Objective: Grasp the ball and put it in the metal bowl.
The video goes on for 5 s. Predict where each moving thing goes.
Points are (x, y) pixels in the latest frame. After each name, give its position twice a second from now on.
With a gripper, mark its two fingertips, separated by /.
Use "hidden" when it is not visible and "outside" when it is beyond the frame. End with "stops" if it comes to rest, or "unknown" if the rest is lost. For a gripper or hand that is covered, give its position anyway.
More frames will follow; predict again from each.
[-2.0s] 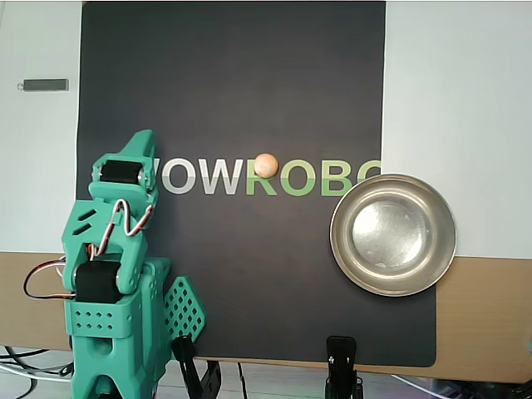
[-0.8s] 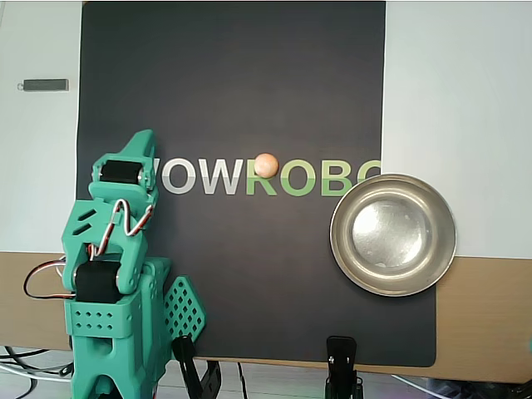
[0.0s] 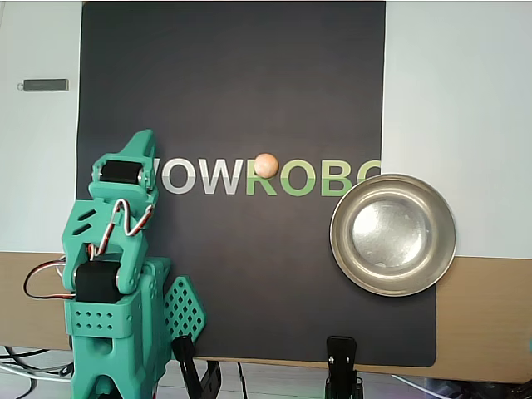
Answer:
teal robot gripper: (148, 131)/(150, 136) (148, 131)/(150, 136) (148, 131)/(150, 136) (148, 132)/(150, 136) (148, 132)/(150, 136) (148, 133)/(150, 137) (142, 139)/(143, 142) (133, 148)/(131, 150) (140, 146)/(137, 147) (146, 145)/(144, 144) (153, 143)/(150, 140)

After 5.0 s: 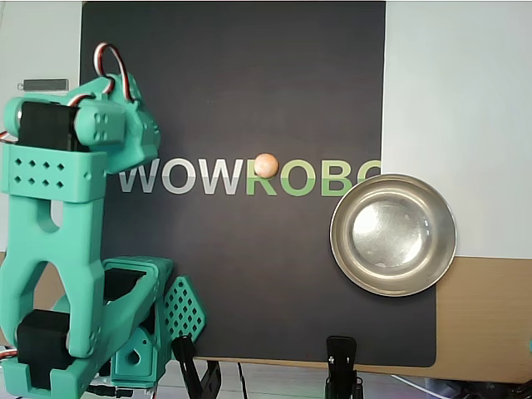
teal robot gripper: (153, 143)/(150, 140) (170, 140)/(167, 136) (173, 134)/(169, 131) (175, 123)/(170, 121) (178, 124)/(174, 121) (184, 126)/(180, 123) (199, 132)/(195, 129) (209, 136)/(205, 132) (210, 135)/(206, 132) (211, 133)/(204, 129) (213, 139)/(202, 131)

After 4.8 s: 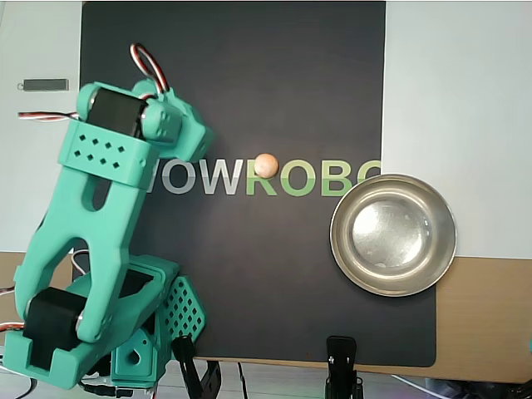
teal robot gripper: (212, 137)/(203, 131) (215, 142)/(200, 132) (220, 147)/(200, 134) (236, 156)/(217, 142) (250, 167)/(231, 150) (259, 173)/(241, 155) (269, 176)/(251, 158) (272, 178)/(255, 160) (277, 178)/(260, 159) (283, 179)/(266, 160) (281, 176)/(265, 157)

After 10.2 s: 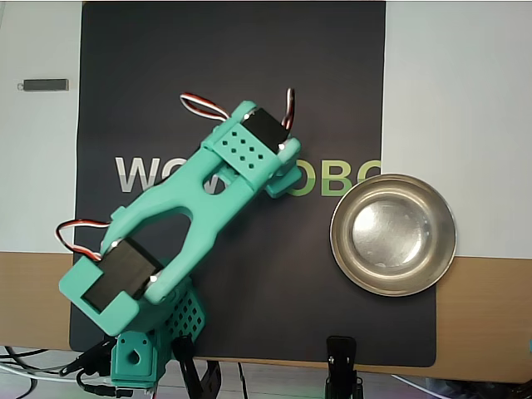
teal robot gripper: (274, 174)/(258, 157) (272, 172)/(256, 155) (266, 171)/(250, 155) (257, 170)/(241, 155) (269, 170)/(253, 153) (298, 199)/(287, 181) (322, 225)/(316, 204) (350, 240)/(348, 217) (369, 242)/(369, 219) (388, 244)/(391, 221) (390, 245)/(396, 223)

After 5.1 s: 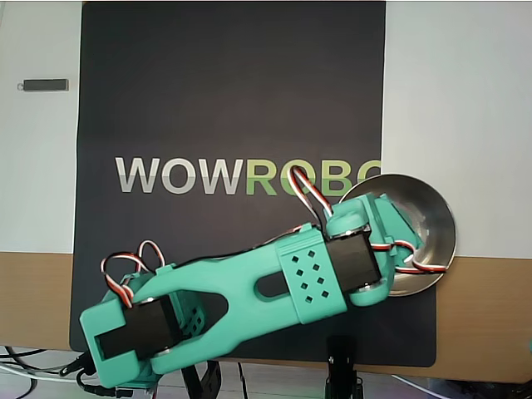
teal robot gripper: (391, 245)/(396, 224) (391, 251)/(396, 229) (395, 253)/(401, 231) (393, 245)/(399, 224) (392, 239)/(397, 218) (392, 239)/(397, 218) (392, 239)/(398, 216) stops

